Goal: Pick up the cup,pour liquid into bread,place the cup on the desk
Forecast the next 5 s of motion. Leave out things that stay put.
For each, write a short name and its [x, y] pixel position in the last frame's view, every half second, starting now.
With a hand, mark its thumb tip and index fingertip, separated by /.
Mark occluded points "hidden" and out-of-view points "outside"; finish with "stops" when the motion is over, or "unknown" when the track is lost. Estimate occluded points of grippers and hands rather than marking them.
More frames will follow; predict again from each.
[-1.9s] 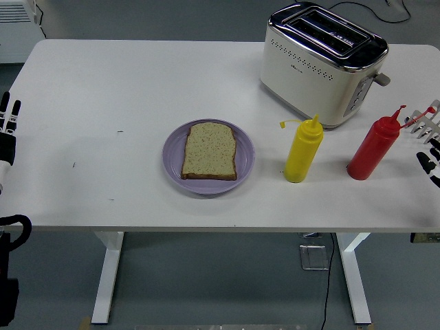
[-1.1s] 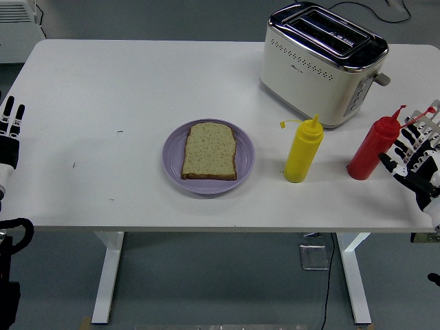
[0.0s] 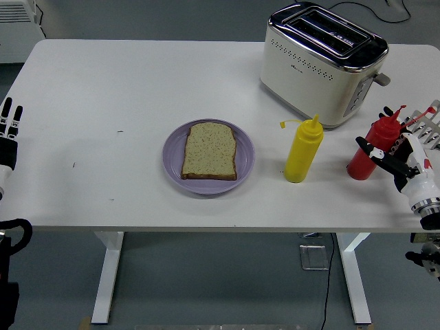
red squeeze bottle: [374, 146] [374, 146] [380, 148] [385, 149] [399, 138] [405, 96] [380, 57] [350, 36] [309, 55] [320, 36] [320, 30]
right robot hand: [358, 139]/[386, 109] [359, 136]/[378, 112] [361, 132]/[375, 119] [363, 128]/[374, 122] [379, 115]/[388, 109] [378, 80]/[384, 72] [354, 56]/[363, 30] [323, 49]/[326, 12] [287, 74]/[280, 39] [294, 56]/[287, 19] [296, 52]/[287, 14]

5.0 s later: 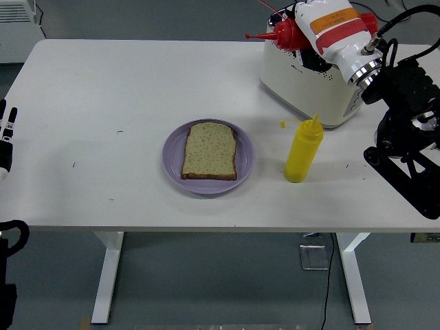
red squeeze bottle: [320, 30] [322, 23] [365, 10] [436, 17] [434, 78] [415, 113] [405, 128] [397, 134] [392, 140] [395, 145] [396, 146]
right robot hand: [296, 52]/[287, 14] [297, 45]/[288, 5] [331, 18]/[338, 1] [401, 8]/[420, 5] [424, 48]/[433, 35] [400, 93]/[406, 81] [388, 109]/[393, 98] [381, 117]/[386, 105] [375, 125]/[385, 109] [375, 130]/[409, 107] [383, 139]/[426, 113]

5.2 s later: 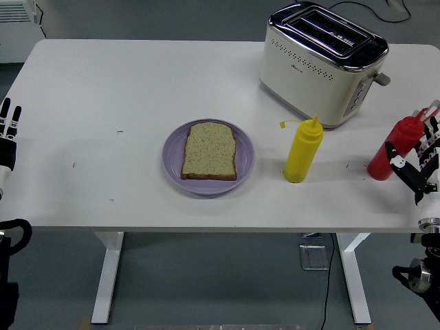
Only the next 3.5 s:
right robot hand: [388, 144]/[432, 118] [425, 154]/[439, 131] outside outside outside outside outside outside

